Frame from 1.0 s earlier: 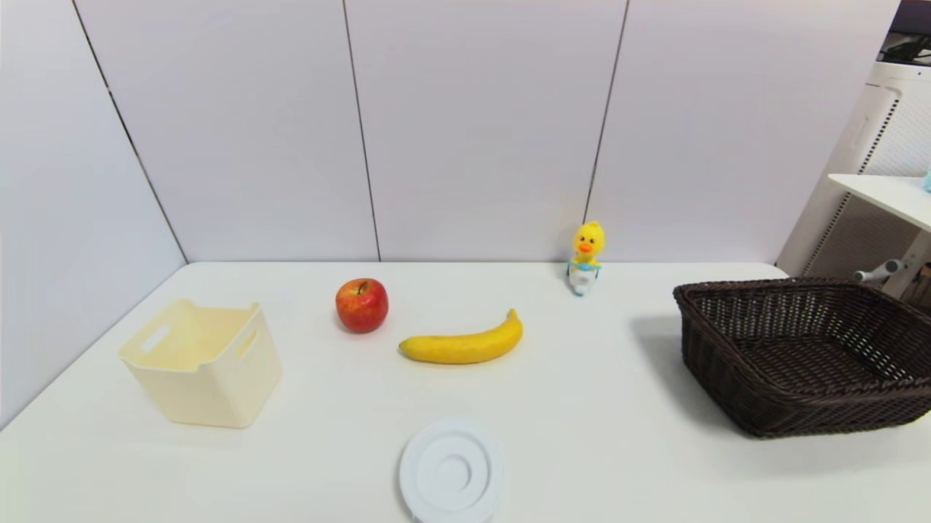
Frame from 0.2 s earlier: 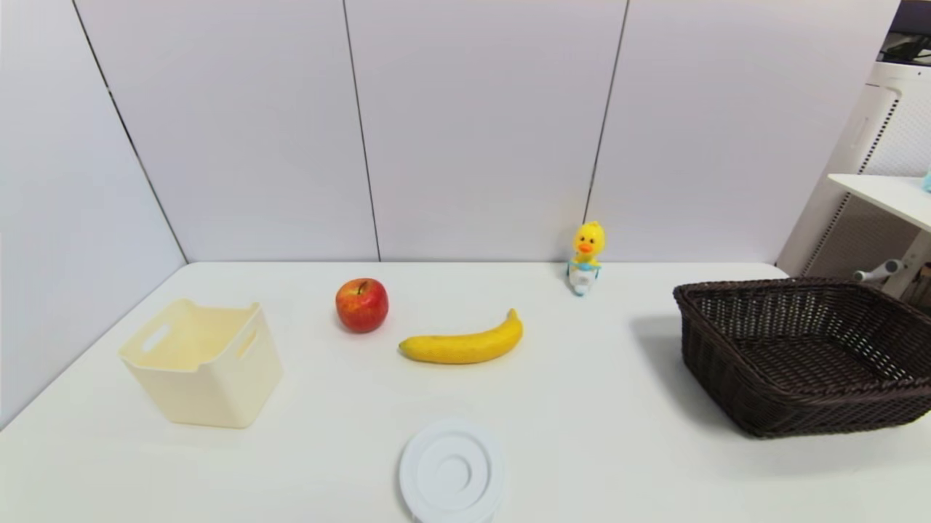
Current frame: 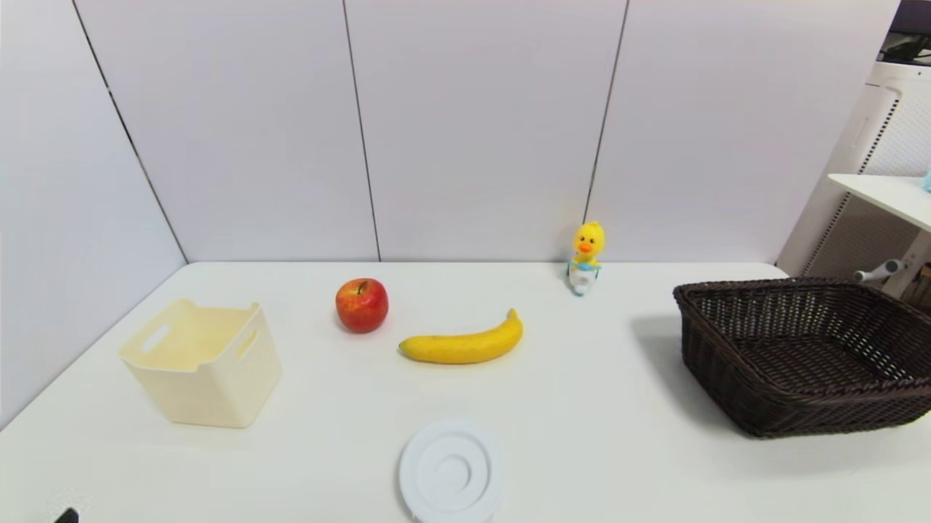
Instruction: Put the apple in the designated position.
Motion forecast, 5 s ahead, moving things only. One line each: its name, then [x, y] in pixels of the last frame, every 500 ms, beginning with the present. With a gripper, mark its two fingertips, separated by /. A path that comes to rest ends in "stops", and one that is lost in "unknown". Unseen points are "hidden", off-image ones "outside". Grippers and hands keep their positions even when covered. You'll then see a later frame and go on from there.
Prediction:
red apple: [362, 305] [362, 305] [362, 305] hidden [362, 305] hidden hidden [364, 305] [372, 304] [363, 287] [322, 220]
robot's left gripper: outside [136, 363]/[202, 440] [341, 287]/[419, 329] [363, 282]/[438, 285] [336, 299]/[408, 295] [327, 287]/[396, 280] [324, 290]/[390, 284] [342, 296]/[403, 290] [352, 299]/[397, 294] [354, 293]/[397, 289] [320, 233]/[370, 232]

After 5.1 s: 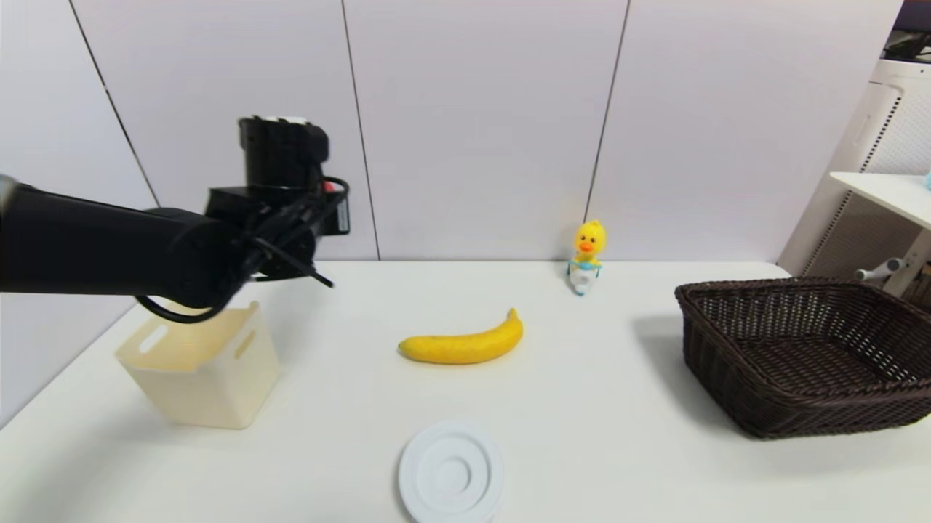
red apple: [311, 202] [129, 166] [70, 221] [71, 307] [96, 349] [103, 364] stops
cream plastic bin: [202, 363] [202, 363] [202, 363] [202, 363] [202, 363] [202, 363] [202, 363] [229, 368] [242, 370] stops
robot's left gripper: [282, 204]/[337, 203] [80, 138]/[158, 141] [38, 234]/[107, 235] [56, 302]/[113, 306] [87, 347]/[137, 353] [94, 357]/[146, 364] [84, 344]/[146, 353] [64, 334]/[142, 340] [5, 406]/[109, 428] outside outside

